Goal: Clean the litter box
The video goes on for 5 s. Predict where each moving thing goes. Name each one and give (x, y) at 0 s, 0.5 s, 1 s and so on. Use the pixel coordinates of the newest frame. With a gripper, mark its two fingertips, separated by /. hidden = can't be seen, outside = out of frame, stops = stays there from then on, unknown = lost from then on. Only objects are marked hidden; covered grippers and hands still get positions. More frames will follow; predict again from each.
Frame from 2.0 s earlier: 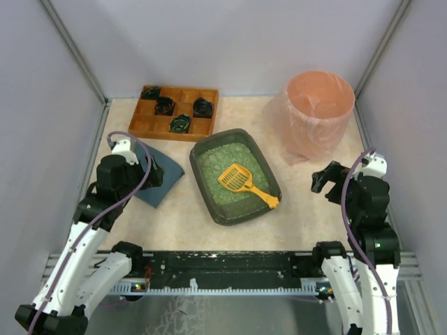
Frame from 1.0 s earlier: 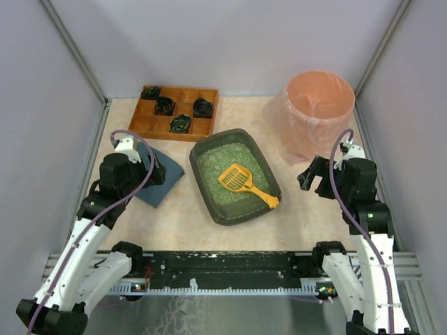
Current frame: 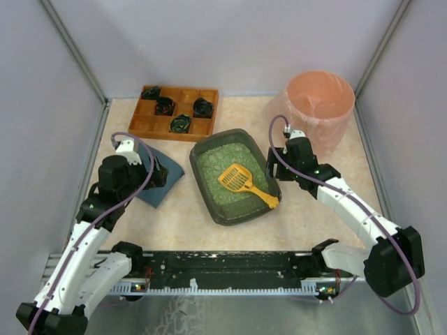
dark litter box with green litter: (235, 177) (235, 177) (233, 177) (214, 178) stops
yellow slotted scoop: (244, 184) (244, 184) (241, 184) (219, 188) stops
bin with pink liner: (312, 115) (312, 115) (312, 115) (312, 115) (312, 115) (312, 115) (312, 115) (312, 115) (307, 121) (304, 134) (307, 144)
robot's right gripper: (265, 171)/(283, 171) (261, 175)/(274, 175) (259, 177)/(269, 177) (242, 193)/(252, 192) (255, 169)/(273, 167) (314, 122)/(336, 131) (332, 116)/(351, 129) (333, 118)/(349, 129) (337, 122)/(342, 125) (343, 128)/(344, 129) (345, 143)/(352, 146)

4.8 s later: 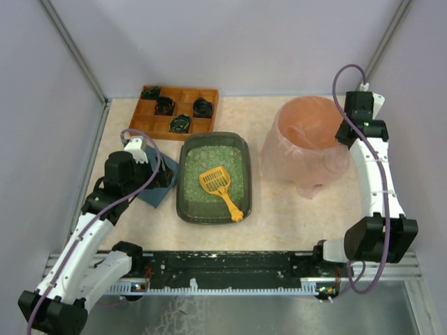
robot's left gripper: (151, 172)/(174, 172) (152, 172)/(174, 172) (152, 172)/(174, 173) (151, 172)/(173, 172) (149, 172)/(172, 172) (150, 172)/(172, 173) (159, 174)/(180, 177) (199, 174)/(213, 182) (215, 183)/(227, 193) (218, 186)/(228, 194) (223, 187)/(227, 191)
robot's right gripper: (348, 140)/(349, 141) (345, 143)/(360, 150) (355, 137)/(377, 145) (316, 154)/(331, 156) (270, 165)/(284, 163) (236, 184)/(249, 181) (245, 185)/(258, 184) (255, 199)/(267, 199) (254, 205)/(267, 206) stops

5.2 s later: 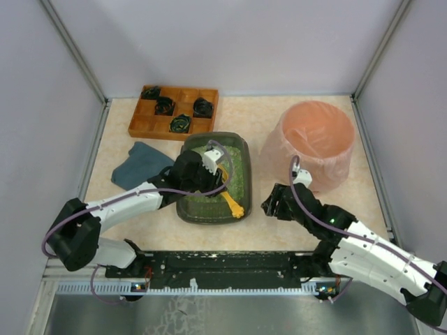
yellow slotted scoop: (220, 186) (219, 177) (214, 168) (213, 164) (217, 168) (218, 170) (219, 173) (219, 174) (219, 173) (220, 170) (224, 165)
robot's left gripper: (222, 185)/(226, 189) (217, 176)/(222, 179) (210, 166)/(215, 167) (208, 163)/(212, 163) (211, 167)/(215, 166) (216, 171)/(219, 170) (214, 171)/(218, 170) (214, 171)/(218, 169) (213, 170)/(217, 169) (212, 169)/(216, 168) (202, 166)/(216, 164)
robot's right gripper: (263, 205)/(275, 207) (267, 193)/(277, 196) (247, 181)/(257, 184) (241, 161)/(251, 163) (231, 166)/(242, 166) (228, 166)/(236, 167) (223, 174)/(231, 176) (224, 172)/(231, 174) (224, 169)/(231, 171) (226, 167)/(229, 169) (224, 162)/(228, 162)

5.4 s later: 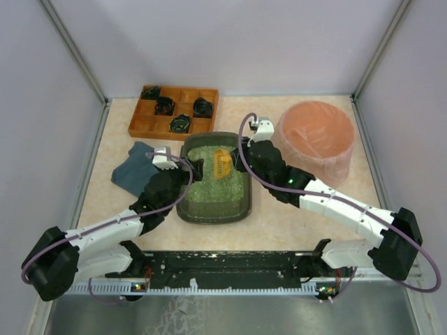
yellow slotted scoop: (228, 161) (229, 164) (233, 162) (230, 156) (226, 154) (225, 158) (228, 160) (238, 163) (237, 164) (231, 166) (224, 168)
robot's left gripper: (184, 161)/(202, 159) (168, 155)/(185, 150) (177, 166)/(189, 164) (180, 167)/(190, 166) (180, 167)/(190, 166) (180, 168)/(189, 167) (181, 168)/(189, 167) (182, 168)/(189, 167) (182, 167)/(189, 166) (183, 164)/(189, 163) (184, 163)/(189, 162)
robot's right gripper: (231, 153)/(235, 152) (227, 154)/(231, 153) (234, 150)/(238, 149) (228, 141)/(232, 140) (220, 141)/(224, 139) (219, 144)/(222, 143) (223, 149)/(227, 149) (236, 152)/(240, 153) (239, 152)/(242, 153) (237, 154)/(240, 155) (226, 160)/(229, 162)

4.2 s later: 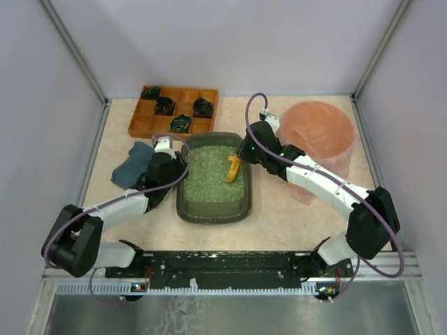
yellow slotted scoop: (235, 165) (227, 166) (222, 169) (225, 174) (229, 179) (231, 180) (233, 179) (232, 176) (228, 176) (224, 174) (224, 173)
robot's right gripper: (237, 152)/(240, 153) (232, 158)/(235, 160) (225, 163)/(228, 164) (233, 179)/(236, 180) (240, 184)/(242, 185) (246, 187)/(248, 189) (253, 189)/(254, 190) (254, 184)/(255, 186) (250, 186)/(251, 187) (248, 183)/(249, 184) (247, 182)/(247, 183)

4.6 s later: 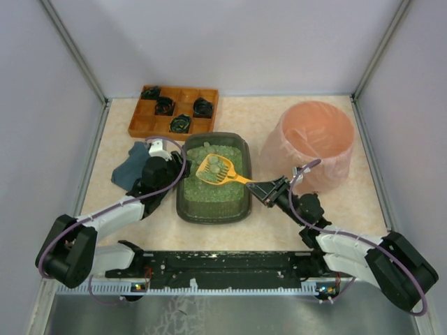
yellow slotted scoop: (223, 173) (224, 173) (225, 174) (226, 174) (227, 174) (228, 164) (263, 131) (317, 131) (336, 137) (322, 136) (300, 140)
green litter clump: (214, 161) (216, 162) (218, 163) (220, 164) (221, 166) (222, 156) (259, 120) (318, 120) (334, 128) (293, 138) hidden
green litter clump: (214, 169) (215, 171) (215, 173) (216, 175) (216, 177) (217, 168) (250, 132) (304, 130) (323, 140) (295, 147) hidden
robot's right gripper: (247, 183)/(247, 184) (247, 182)/(248, 183) (248, 182)/(249, 183) (249, 182)/(250, 183) (249, 183)/(250, 184) (249, 178)/(250, 180) (275, 147)/(276, 149) (333, 150)/(335, 152) (339, 151)/(343, 153) (323, 148)/(328, 148) (317, 142)/(321, 142)

